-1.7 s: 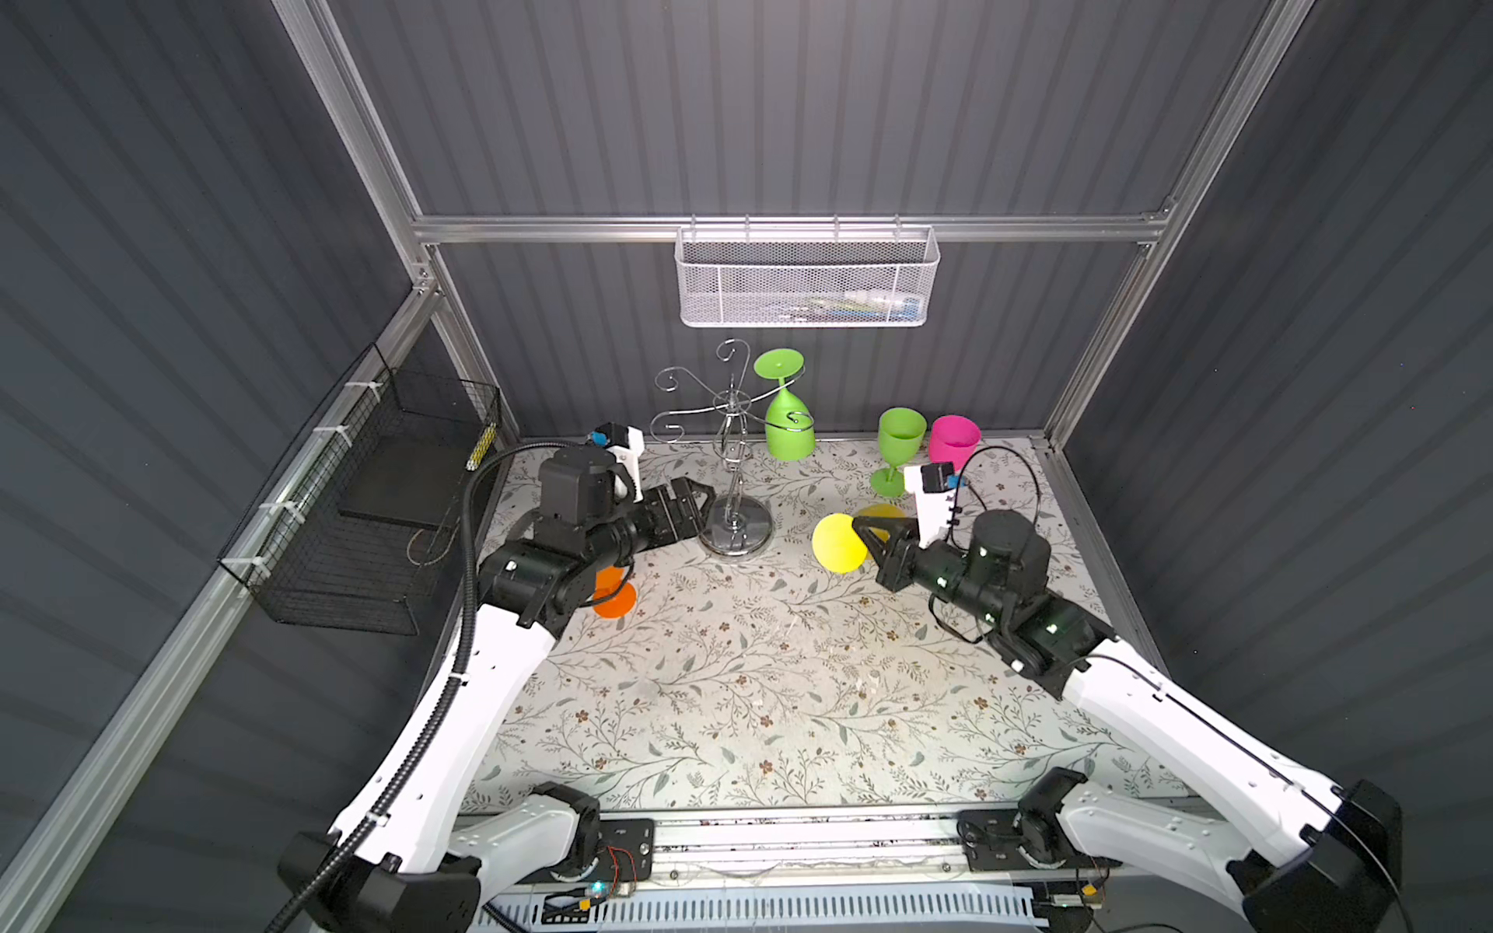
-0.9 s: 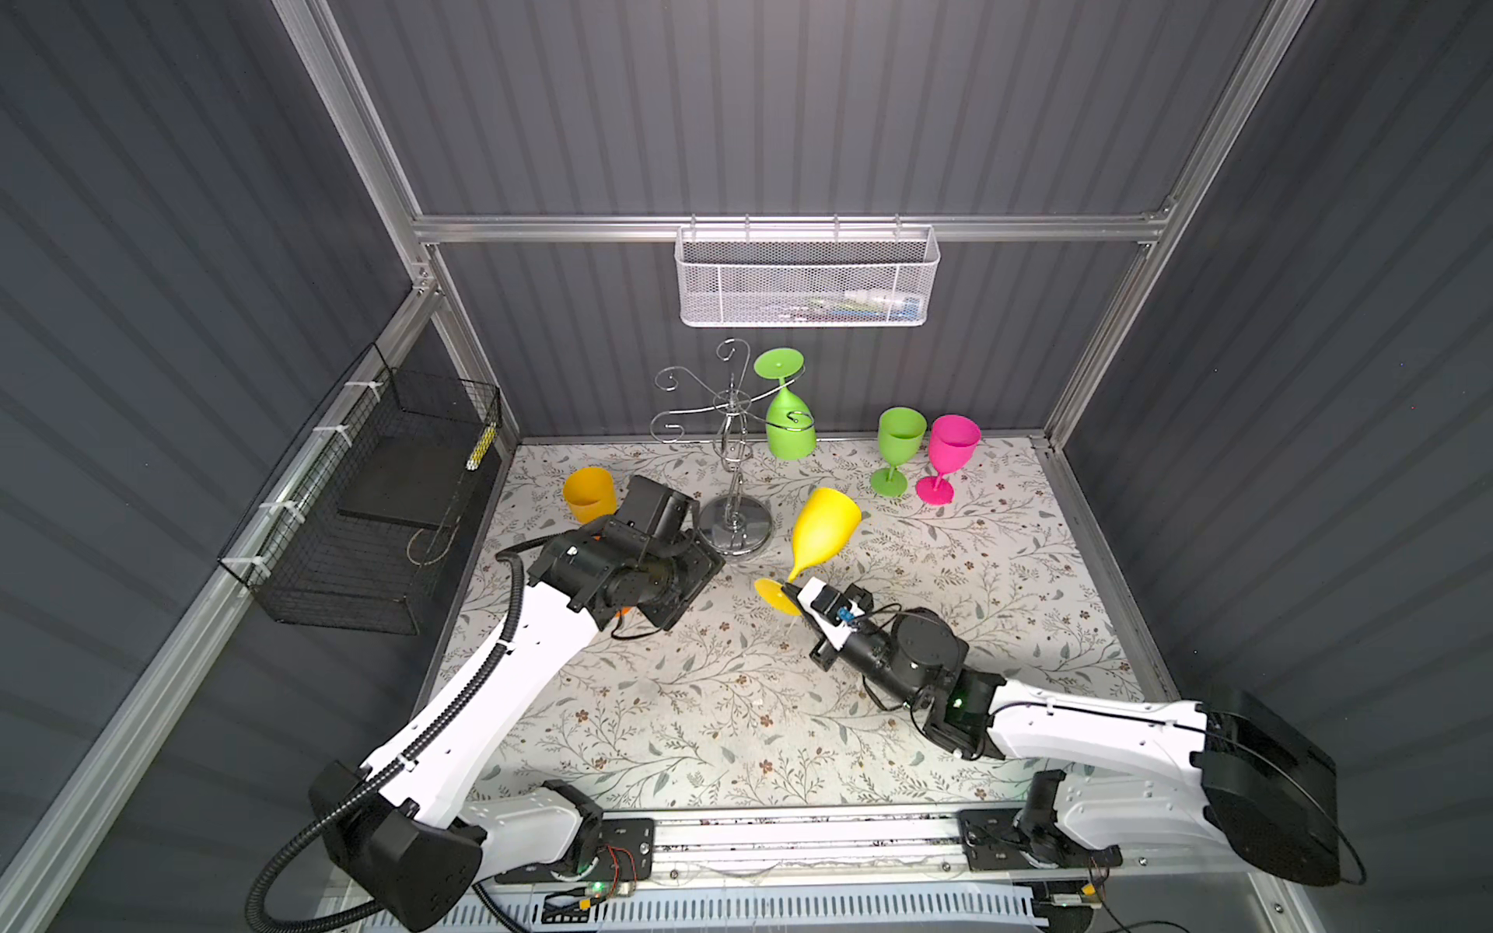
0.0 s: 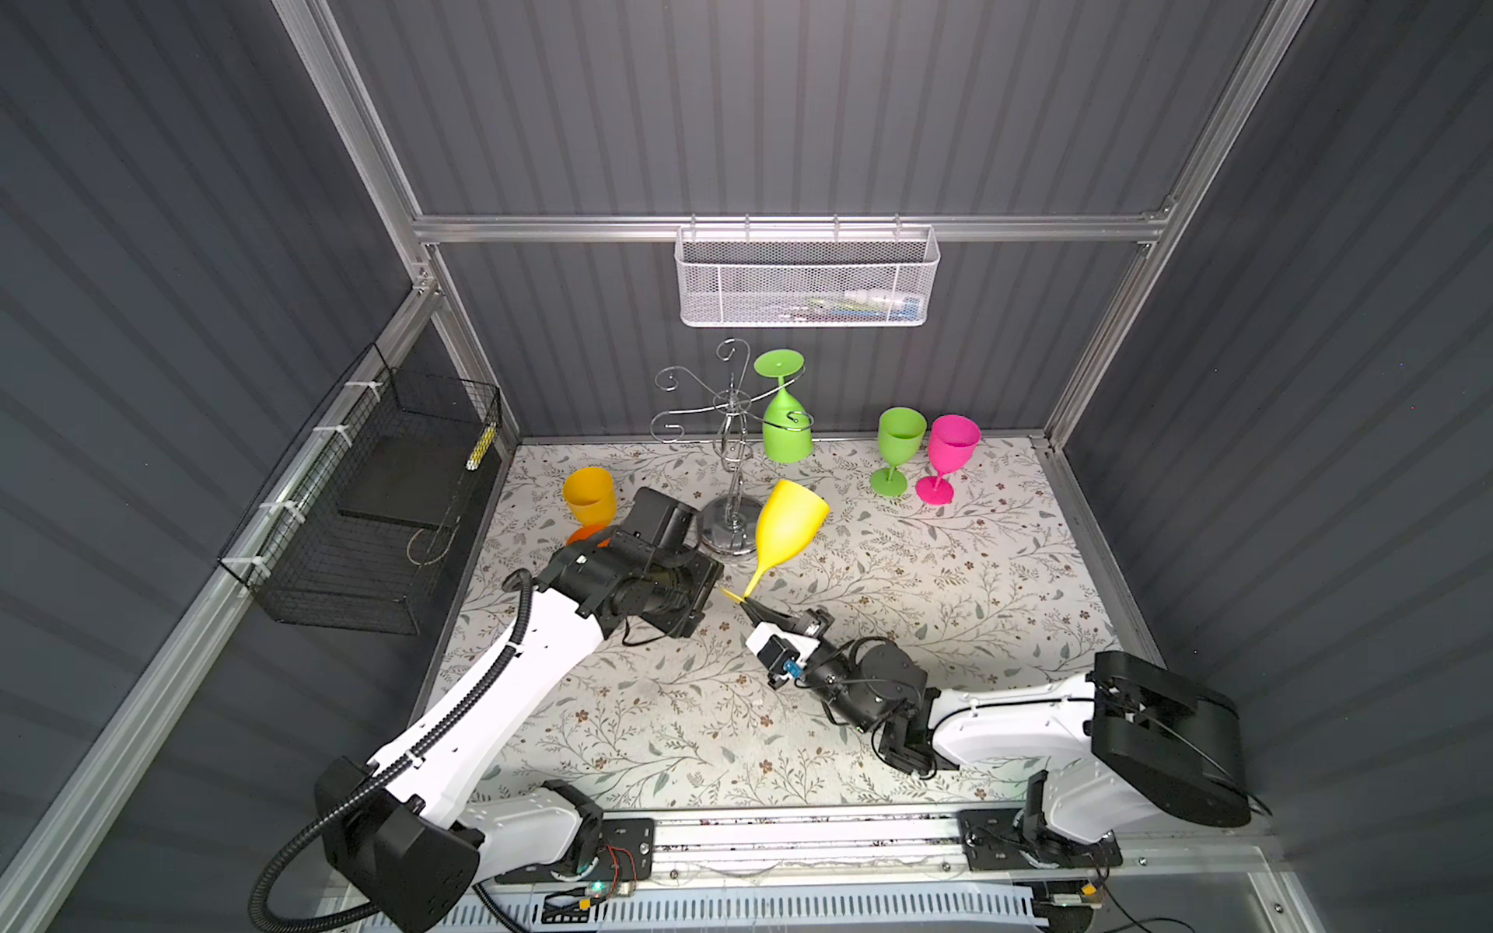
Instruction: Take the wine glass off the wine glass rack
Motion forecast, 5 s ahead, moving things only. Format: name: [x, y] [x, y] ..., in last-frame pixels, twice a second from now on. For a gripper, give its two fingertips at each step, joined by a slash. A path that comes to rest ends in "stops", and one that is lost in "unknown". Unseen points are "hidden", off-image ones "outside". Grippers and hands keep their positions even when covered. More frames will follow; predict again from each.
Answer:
yellow wine glass: [779, 539] [771, 541] [764, 543] [759, 549] [754, 564] [770, 564] [775, 567] [780, 571] [827, 568] [899, 553] [939, 522]
robot's left gripper: [703, 612]/[720, 576] [707, 613]/[717, 591] [717, 600]/[719, 595] [716, 600]/[716, 598] [703, 605]/[704, 603] [715, 589]/[716, 588] [728, 576]/[729, 575] [731, 577]/[732, 576] [713, 586]/[746, 561] [704, 582]/[748, 557] [701, 573]/[750, 555]
robot's right gripper: [739, 598]/[739, 598] [723, 603]/[723, 603] [719, 606]/[720, 606] [718, 615]/[728, 601] [761, 622]/[788, 586] [811, 588]/[837, 554] [793, 580]/[813, 558] [794, 576]/[797, 573] [816, 579]/[816, 579] [896, 543]/[896, 543] [933, 496]/[933, 496]

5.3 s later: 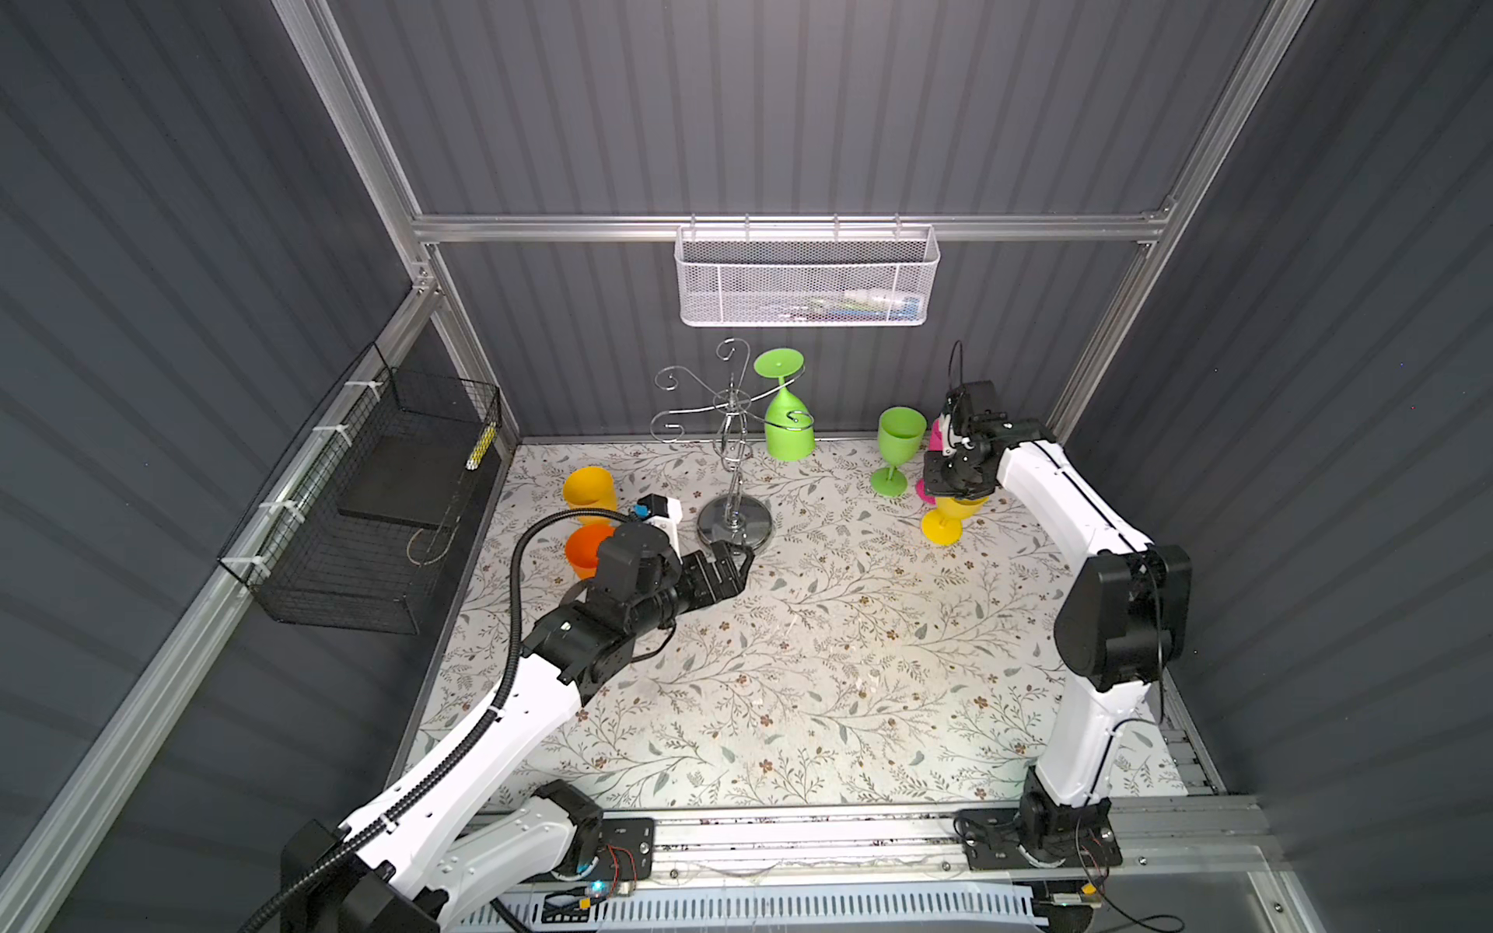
green wine glass: [786, 411] [786, 411] [786, 411] [786, 411] [786, 411] [786, 411] [788, 411] [798, 434] [781, 457] stops
robot's left gripper: [703, 571]/[753, 554] [705, 569]/[755, 553] [706, 566]/[755, 549] [699, 548]/[752, 534] [669, 462]/[737, 452] [691, 453]/[759, 456] [675, 442]/[744, 448] [634, 444]/[703, 447] [608, 437]/[677, 436] [602, 430]/[670, 426] [627, 431]/[694, 431]
robot's right gripper: [940, 482]/[940, 482] [936, 481]/[946, 481] [929, 476]/[957, 477] [908, 443]/[943, 447] [864, 441]/[902, 439] [872, 451]/[915, 448] [872, 456]/[916, 453] [874, 452]/[918, 449] [856, 438]/[889, 444] [830, 398]/[845, 417] [808, 399]/[817, 415]

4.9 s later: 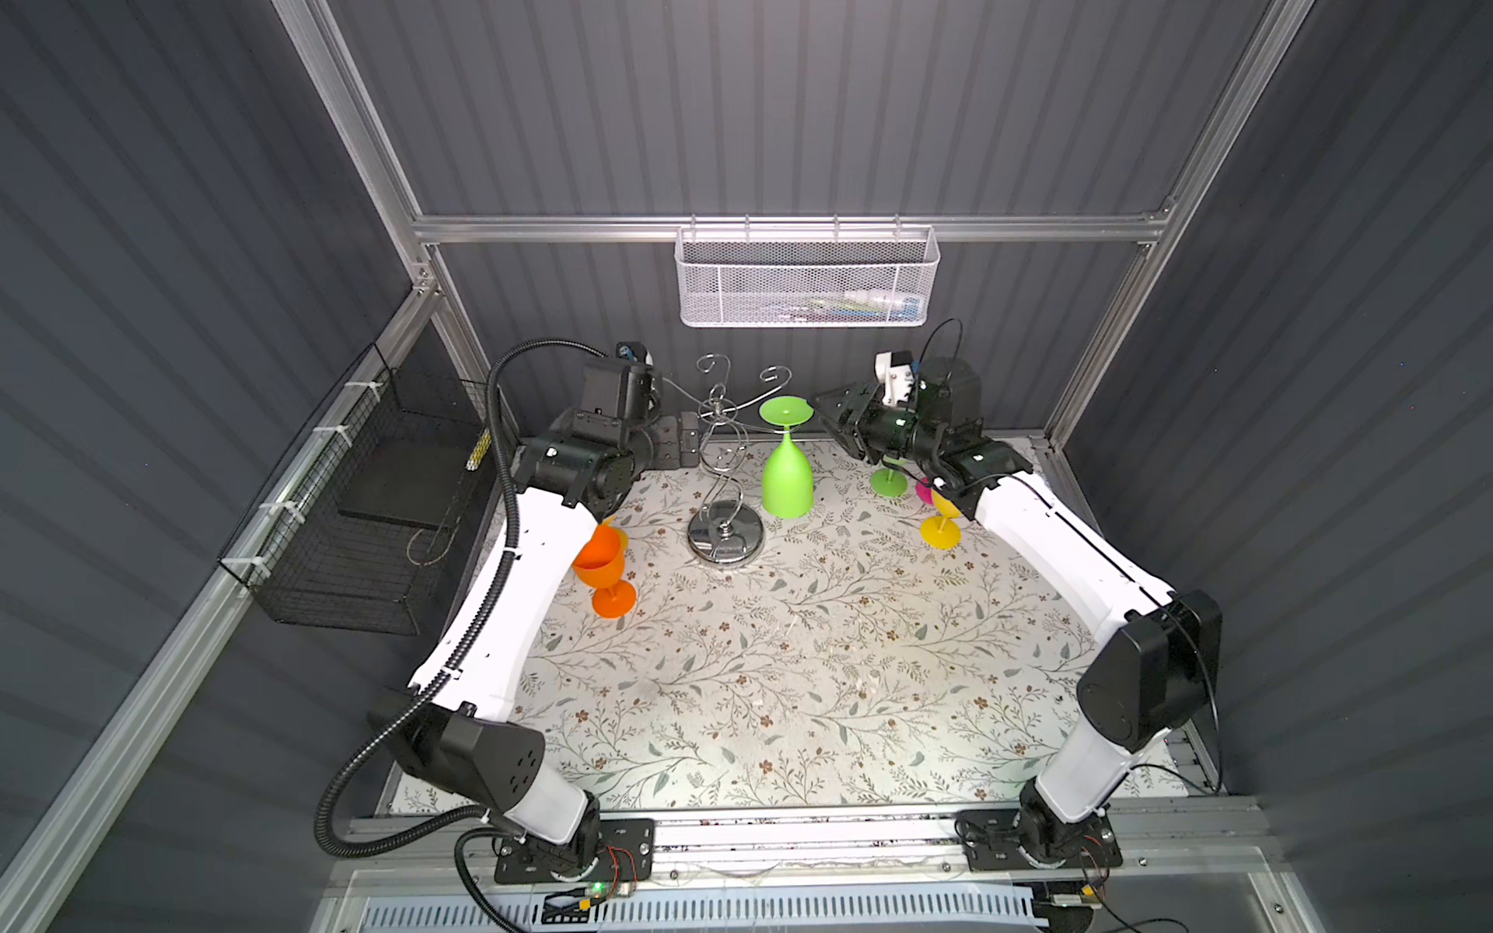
green wine glass: [788, 464] [790, 457] [792, 449] [795, 442] [800, 446] [788, 447] [780, 437] [784, 425] [821, 427] [880, 462] [846, 518]
robot's left gripper: [621, 431]/[689, 430] [638, 441]/[704, 448] [642, 442]/[707, 454] [645, 451]/[708, 463] [645, 453]/[709, 465] [645, 453]/[709, 466] [645, 453]/[709, 466] [645, 454]/[709, 467] [646, 457]/[710, 470] [636, 451]/[702, 457] [617, 534]/[672, 511]
robot's right gripper: [809, 399]/[819, 416] [799, 397]/[805, 408] [799, 401]/[799, 402] [808, 397]/[808, 397] [815, 402]/[815, 402] [800, 408]/[800, 408] [782, 394]/[783, 394] [794, 381]/[795, 382] [835, 384]/[835, 384] [889, 426]/[890, 426] [847, 544]/[847, 544]

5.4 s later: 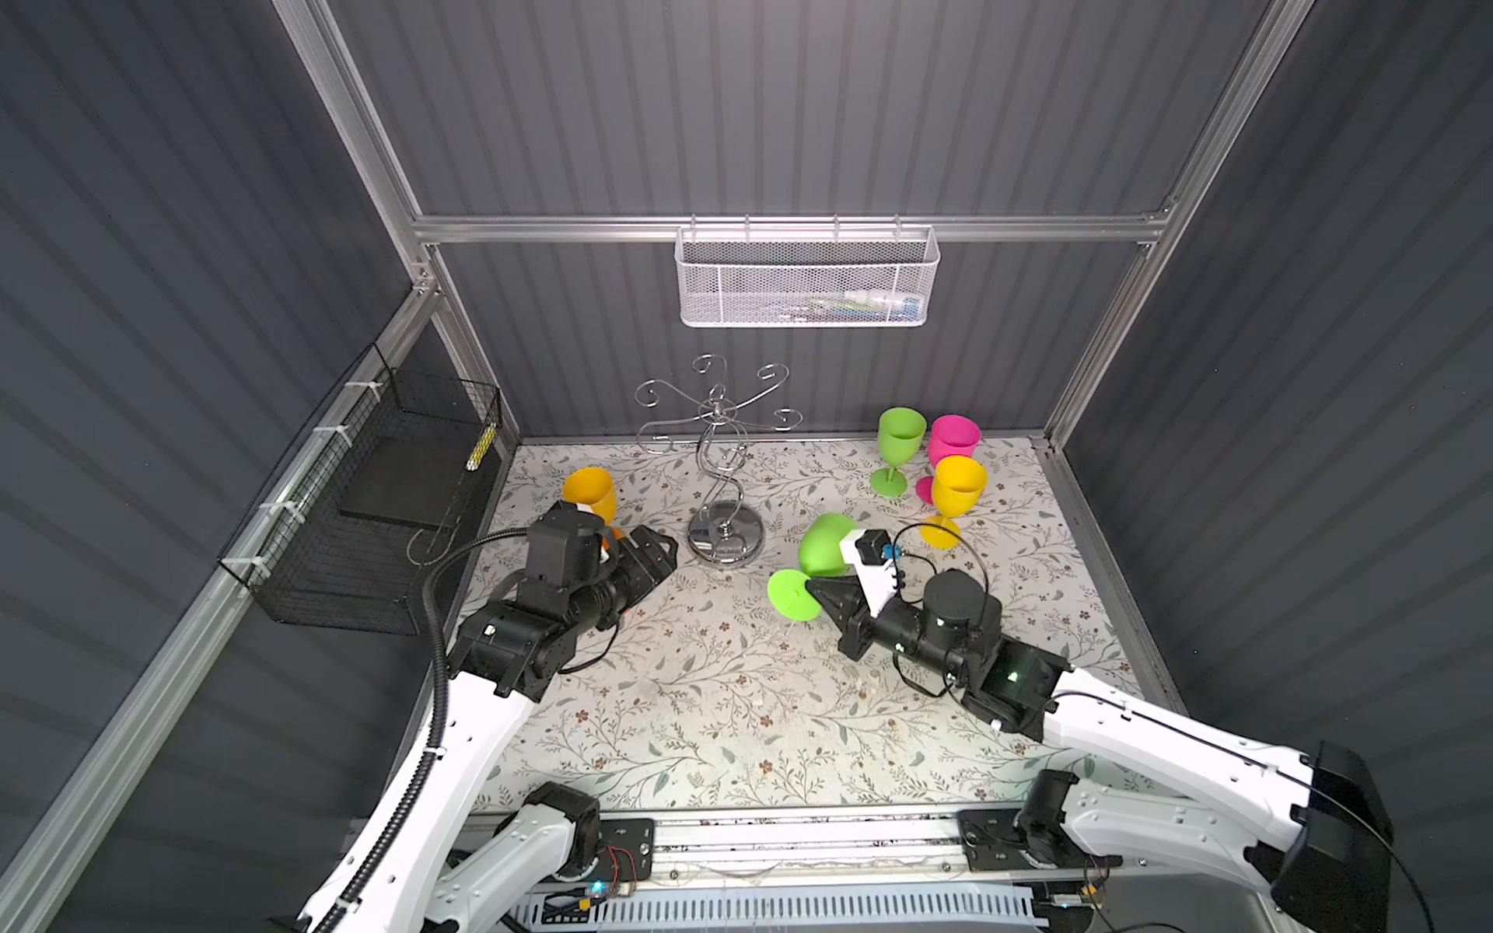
green wine glass: [819, 562] [796, 566] [767, 563] [753, 553] [751, 552] [751, 554] [753, 560] [760, 566] [770, 562] stops
robot's left gripper: [633, 580]/[673, 543] [653, 605]/[685, 556] [655, 625]/[680, 577] [673, 630]/[694, 591] [694, 621]/[707, 596] [702, 612]/[705, 604] [706, 610]/[707, 609] [704, 612]/[705, 610] [720, 594]/[721, 592] [730, 580]/[731, 579] [731, 579]/[732, 578]
robot's right gripper: [807, 579]/[807, 579] [771, 610]/[772, 610] [736, 618]/[736, 617] [721, 616]/[721, 615] [713, 617]/[714, 617] [711, 616]/[711, 615] [708, 626]/[714, 615] [760, 616]/[788, 578] [824, 532]/[856, 511] [800, 546]/[824, 533] [793, 550]/[808, 542]

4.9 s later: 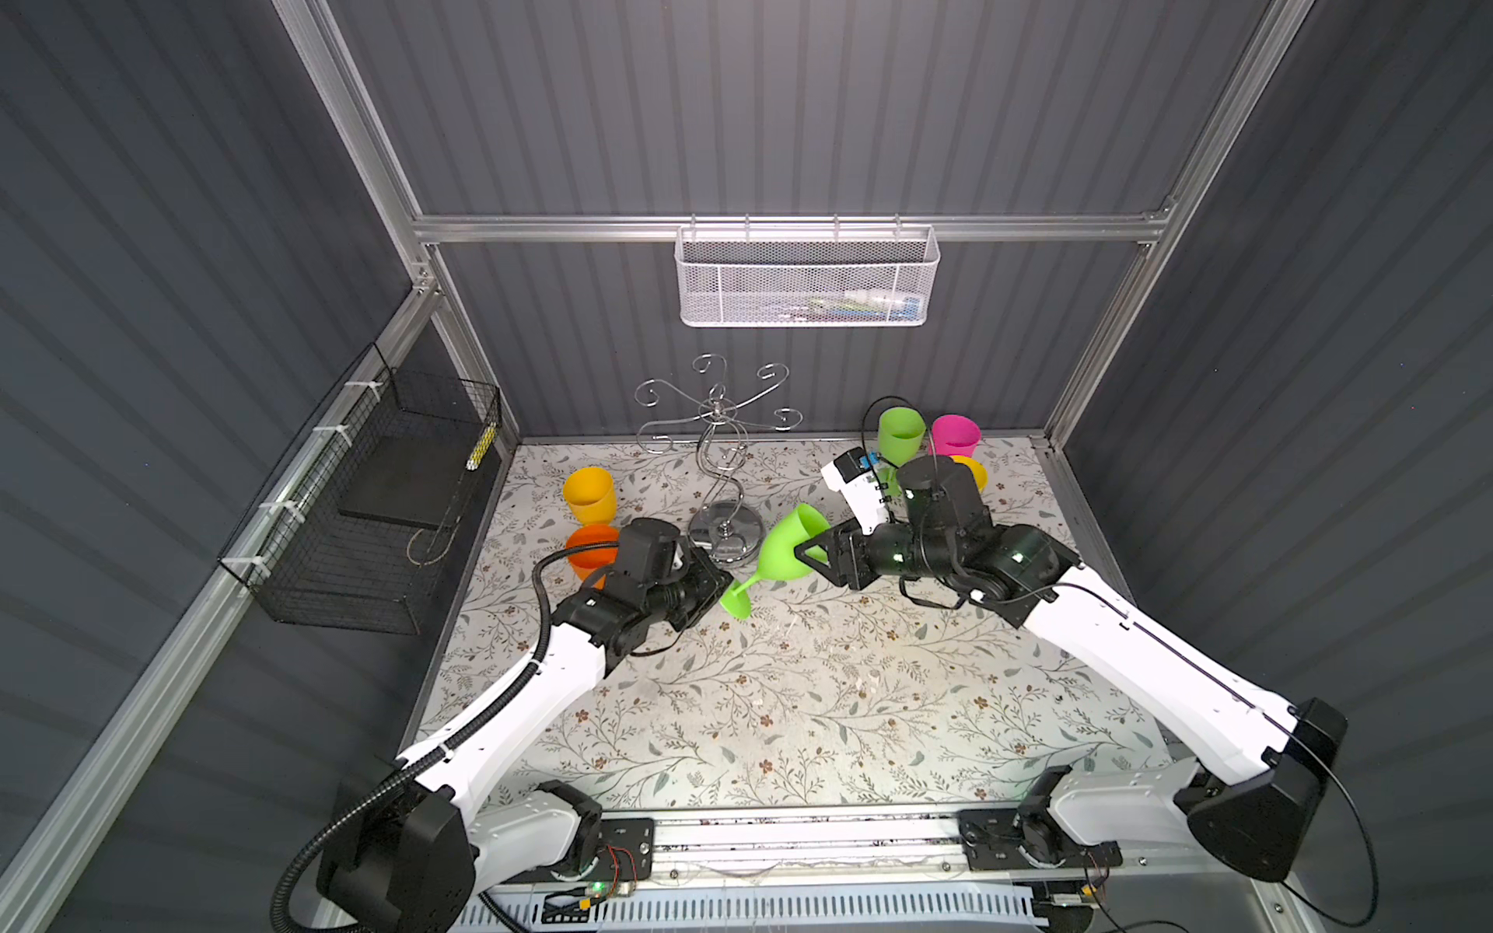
green wine glass: [779, 557] [780, 561] [789, 564] [832, 554] [873, 529] [892, 510] [898, 508] stops
robot's left gripper: [731, 579]/[732, 578] [731, 580]/[732, 578] [724, 588]/[748, 563] [712, 593]/[749, 557] [701, 597]/[741, 563] [693, 602]/[736, 570] [693, 591]/[738, 563] [665, 541]/[722, 528] [584, 536]/[656, 532] [554, 594]/[623, 582] [532, 615]/[600, 594]
robot's right gripper: [794, 551]/[811, 542] [795, 546]/[795, 546] [793, 549]/[793, 549] [839, 535]/[840, 535] [864, 510]/[864, 510] [877, 485]/[877, 485] [884, 489]/[889, 489] [868, 487]/[906, 479] [939, 499]/[1004, 492] [969, 560]/[1032, 565] [968, 547]/[1030, 551]

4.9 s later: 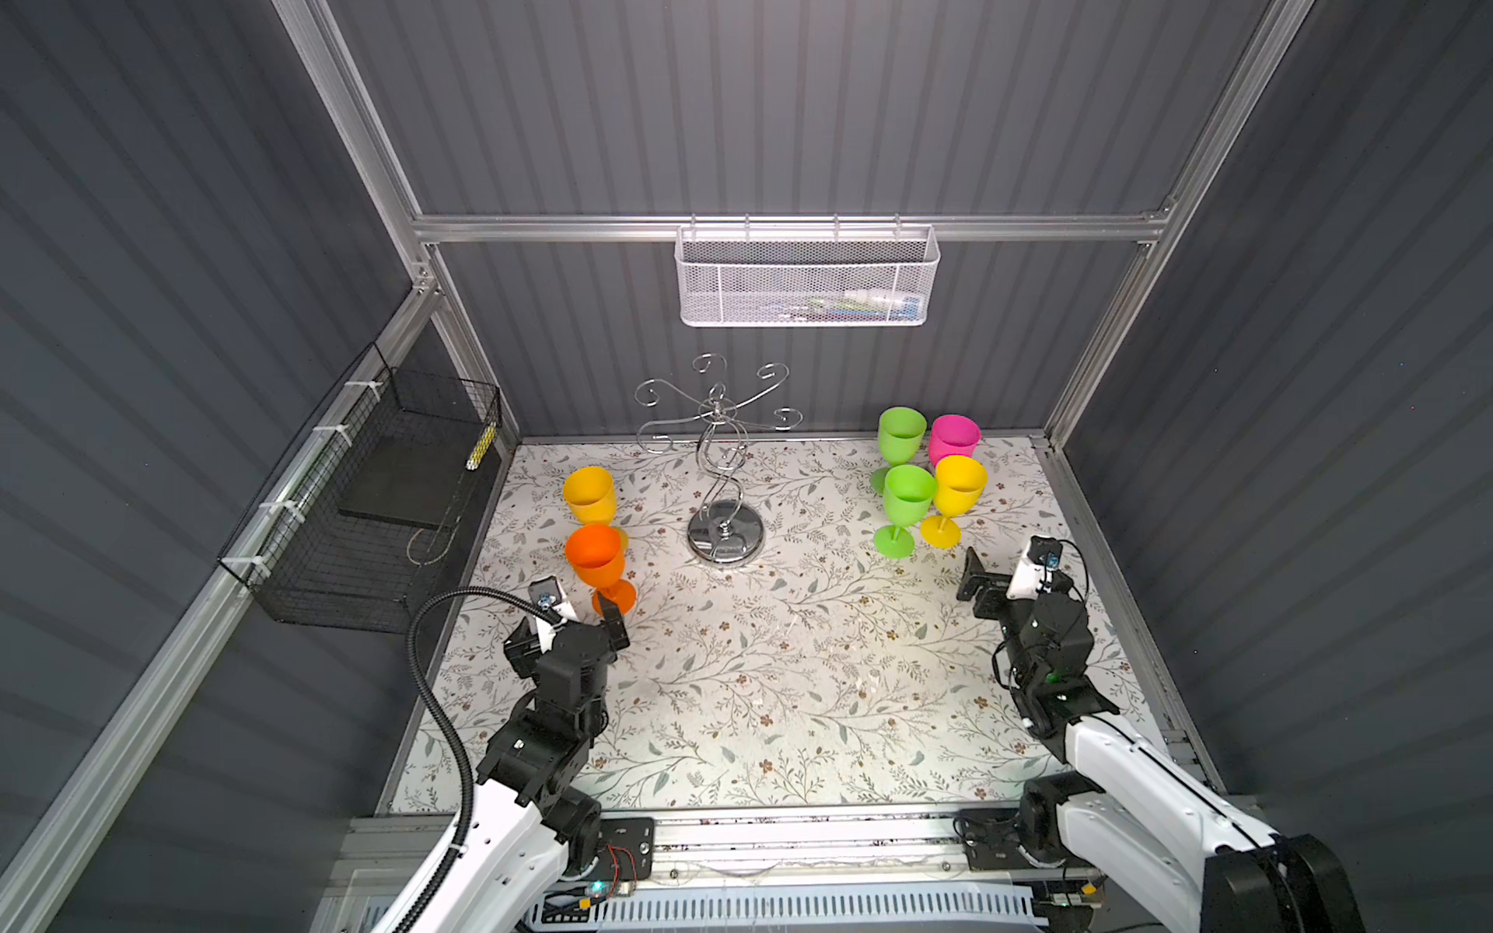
orange wine glass: [602, 567] [602, 567] [602, 567] [602, 567] [603, 569] [623, 577] [669, 584] [701, 589] [711, 591] stops
robot's left gripper: [531, 619]/[599, 597] [543, 555]/[613, 543] [585, 558]/[639, 565] [605, 554]/[648, 563] [614, 561]/[636, 565] [626, 567]/[628, 568] [676, 578]/[677, 578] [740, 587]/[741, 587] [741, 582]/[753, 588] [730, 555]/[779, 577] [604, 517]/[673, 521]
robot's right gripper: [971, 547]/[1034, 552] [959, 534]/[1019, 535] [922, 542]/[973, 530] [906, 552]/[954, 534] [899, 556]/[946, 537] [895, 558]/[942, 538] [899, 551]/[947, 532] [901, 552]/[951, 533] [901, 552]/[951, 534] [904, 549]/[958, 531] [965, 529]/[1028, 527]

